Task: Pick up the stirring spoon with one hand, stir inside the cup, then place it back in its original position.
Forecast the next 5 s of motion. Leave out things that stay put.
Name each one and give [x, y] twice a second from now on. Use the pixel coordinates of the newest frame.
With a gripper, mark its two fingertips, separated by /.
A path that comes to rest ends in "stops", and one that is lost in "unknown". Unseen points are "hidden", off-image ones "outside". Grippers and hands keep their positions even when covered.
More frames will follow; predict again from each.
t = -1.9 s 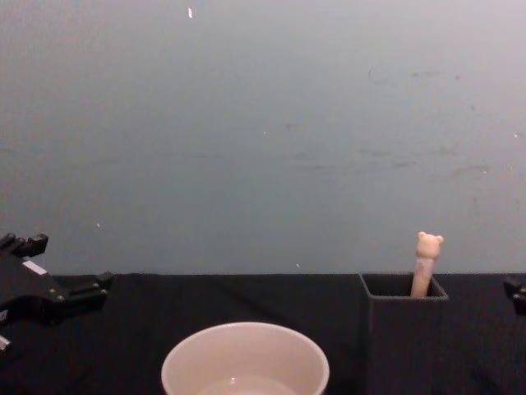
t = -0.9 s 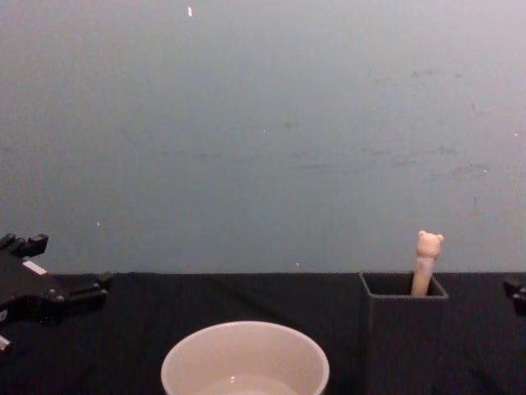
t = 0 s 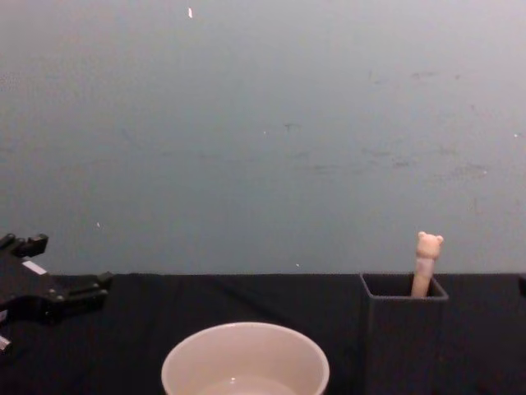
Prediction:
spoon with bear-shaped handle: [414, 317] [414, 317] [414, 317] [414, 317] [414, 317] [414, 317] [414, 317] [416, 317] [418, 311] [421, 280] [411, 210]
robot's right gripper: outside [496, 282]/outside [437, 266]/[492, 242] [406, 261]/[458, 240] [399, 261]/[451, 243] [399, 261]/[451, 243] [406, 257]/[442, 244] [421, 253]/[433, 249] [421, 253]/[433, 249] [423, 226]/[435, 223] [440, 126]/[452, 125]

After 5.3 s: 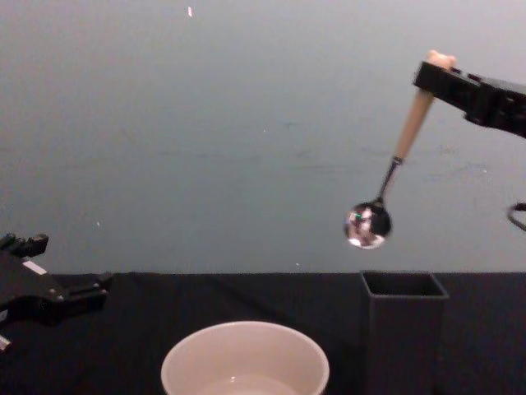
spoon with bear-shaped handle: [400, 152] [322, 210] [270, 297] [256, 301] [243, 306] [253, 310] [273, 319] [250, 332] [229, 325] [256, 310] [273, 326]
robot's right gripper: [422, 75]/[434, 76] [324, 131]/[337, 129] [266, 221]/[278, 213] [232, 261]/[244, 252] [214, 251]/[227, 244] [250, 236]/[263, 230] [276, 246]/[288, 239] [246, 262]/[259, 253] [213, 256]/[226, 249] [252, 237]/[264, 231] [281, 250]/[293, 244]

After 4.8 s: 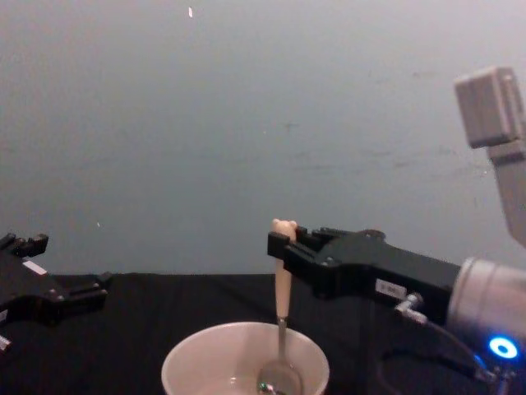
spoon with bear-shaped handle: [282, 314] [260, 346] [225, 336] [253, 318] [273, 333] [226, 347] [239, 331] [271, 308] [304, 265] [354, 200] [406, 177]
robot's right gripper: [277, 242]/[289, 236] [256, 267]/[269, 260] [207, 267]/[221, 260] [241, 245]/[253, 239] [273, 256]/[285, 249] [209, 279]/[223, 271] [214, 256]/[227, 249] [266, 237]/[279, 232] [302, 189]/[315, 189] [364, 114]/[376, 117] [430, 88]/[443, 91]

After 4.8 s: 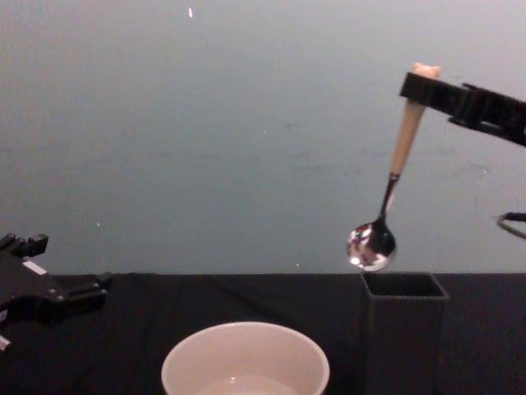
spoon with bear-shaped handle: [396, 169] [421, 189] [413, 234] [410, 273] [412, 288] [414, 299] [414, 298] [414, 308] [415, 316] stops
robot's right gripper: [412, 88]/[424, 90] [434, 112]/[447, 113] [420, 159]/[433, 159] [414, 201]/[426, 200] [413, 221]/[425, 220] [414, 230]/[427, 229] [415, 229]/[427, 228] [408, 228]/[430, 226] [394, 229]/[443, 225] [391, 230]/[447, 225] [428, 163]/[494, 153]

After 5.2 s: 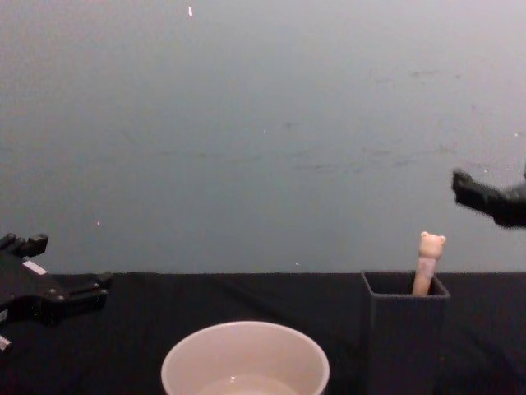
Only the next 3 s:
robot's right gripper: [459, 179]/outside [477, 284]/outside stops

